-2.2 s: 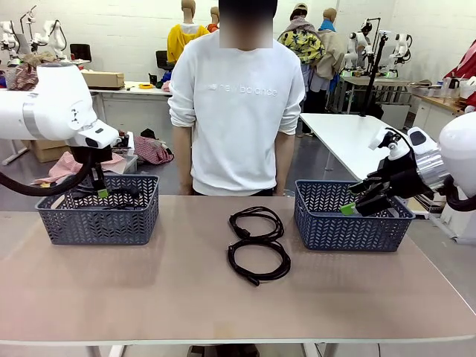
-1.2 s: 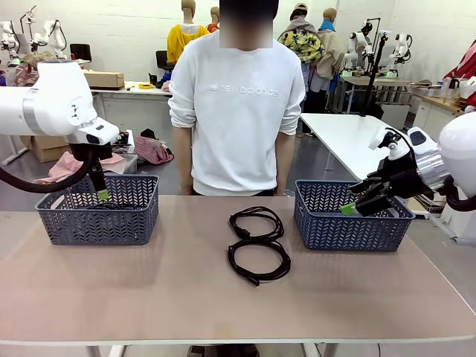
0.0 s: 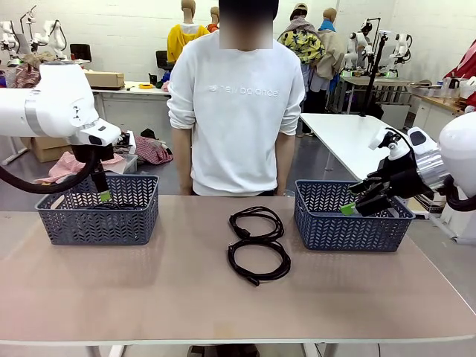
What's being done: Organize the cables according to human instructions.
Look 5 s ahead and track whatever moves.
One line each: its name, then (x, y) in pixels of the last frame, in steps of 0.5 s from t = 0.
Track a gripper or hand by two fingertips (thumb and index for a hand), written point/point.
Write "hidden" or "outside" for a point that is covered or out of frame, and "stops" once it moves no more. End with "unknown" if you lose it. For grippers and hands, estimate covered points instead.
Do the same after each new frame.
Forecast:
hand on the right: (276, 205)/(279, 213) (276, 205)/(279, 213) (275, 205)/(278, 213) (278, 202)/(282, 211) (294, 188)/(302, 196) (311, 173)/(323, 182) (324, 161)/(340, 171) stops
robot's left gripper: (106, 199)/(102, 183) (126, 203)/(120, 186) (139, 224)/(135, 204) stops
robot's right gripper: (351, 192)/(342, 210) (351, 193)/(342, 210) (351, 193)/(342, 210) (351, 193)/(342, 210) (351, 193)/(342, 210) (351, 193)/(342, 210) (351, 193)/(342, 210) (351, 193)/(342, 210) (337, 198)/(325, 215) (310, 209)/(286, 221) (296, 226)/(268, 239)

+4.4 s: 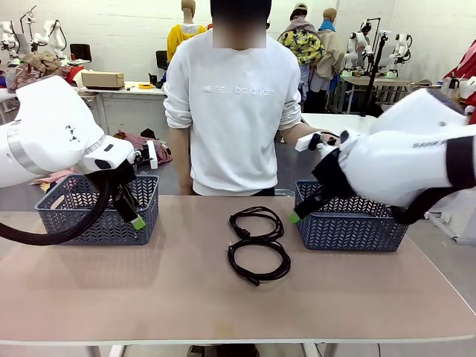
robot's right gripper: (313, 206)/(291, 219) (297, 225)/(270, 238) (297, 224)/(270, 236) (294, 225)/(267, 238) (276, 238)/(249, 251) (261, 250)/(233, 263) (256, 255)/(229, 270) (253, 258)/(227, 272) (251, 259)/(224, 273) (249, 260)/(224, 272) (243, 264)/(229, 270)

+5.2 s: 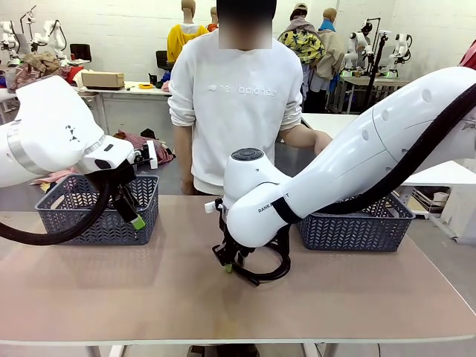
coiled black cable: (260, 261) (261, 260) (272, 260) (277, 238) (298, 212) (331, 187) (334, 188) (333, 188) (336, 187) (338, 186) (341, 189)
hand on the right: (318, 164)/(332, 176) (316, 164)/(329, 176) (318, 163)/(332, 176) outside outside (304, 166)/(315, 176) (281, 193)/(286, 202) outside outside outside outside
robot's right gripper: (239, 265)/(231, 269) (237, 266)/(233, 268) (245, 270)/(241, 271) (251, 250)/(248, 252) (286, 220)/(285, 223) (326, 202)/(325, 205) (331, 201)/(330, 204) (330, 201)/(329, 204) (332, 201)/(332, 203) (335, 198)/(335, 200) (340, 203)/(340, 205)

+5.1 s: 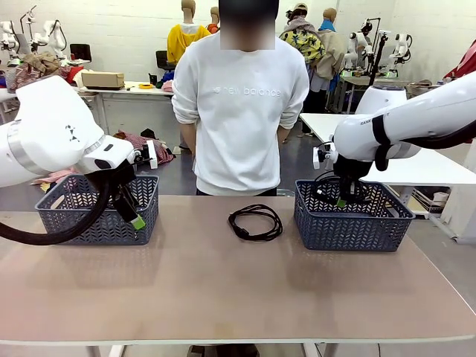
coiled black cable: (341, 190) (340, 204) (338, 216) stops
robot's right gripper: (340, 203)/(340, 205) (339, 200)/(339, 206) (341, 190)/(341, 206) (340, 190)/(340, 207) (340, 190)/(340, 207) (340, 190)/(340, 207) (339, 186)/(334, 202) (341, 193)/(333, 209) (336, 202)/(323, 219) (319, 207)/(306, 225) (318, 208)/(305, 226)

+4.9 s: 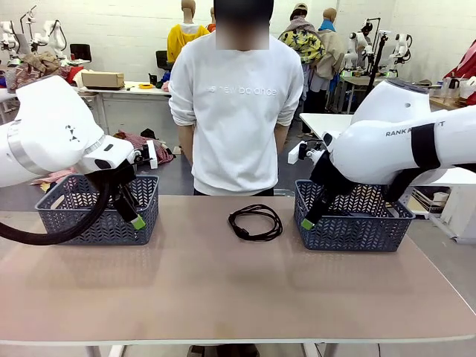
hand on the right: outside outside (327, 166)/(339, 177) (325, 168)/(336, 180) (324, 169)/(336, 180) (322, 170)/(334, 181) (321, 171)/(333, 183) (321, 172)/(332, 185) (319, 175)/(330, 187) (317, 176)/(328, 188) (315, 176)/(326, 188)
robot's right gripper: (318, 208)/(305, 226) (318, 208)/(305, 226) (318, 208)/(305, 226) (318, 208)/(305, 226) (316, 207)/(303, 225) (292, 198)/(273, 210) (274, 193)/(250, 201) (272, 191)/(249, 199) (272, 191)/(249, 199) (261, 202)/(236, 208) (250, 213)/(224, 218)

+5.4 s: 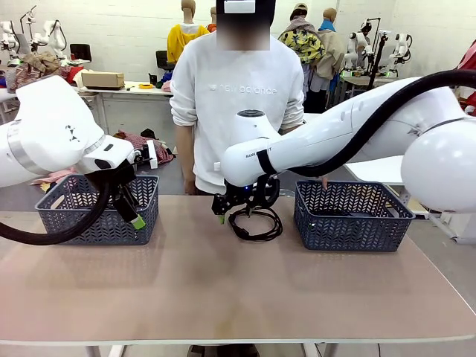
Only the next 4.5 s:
coiled black cable: (256, 223) (256, 223) (256, 223) (256, 223) (256, 223) (257, 224) (258, 220) (259, 213) (275, 188) (294, 158)
hand on the right: (315, 176)/(325, 189) (315, 176)/(325, 189) (315, 176)/(326, 189) (315, 176)/(325, 188) (315, 176)/(325, 188) (315, 175)/(325, 187) (308, 176)/(319, 186) (298, 177)/(307, 184) outside outside
robot's right gripper: (248, 216)/(223, 221) (249, 220)/(225, 224) (249, 224)/(224, 228) (249, 225)/(225, 229) (242, 226)/(229, 229) (235, 228)/(235, 228) (236, 227)/(234, 228) (237, 217)/(234, 218) (250, 192)/(248, 193) (281, 171)/(280, 172)

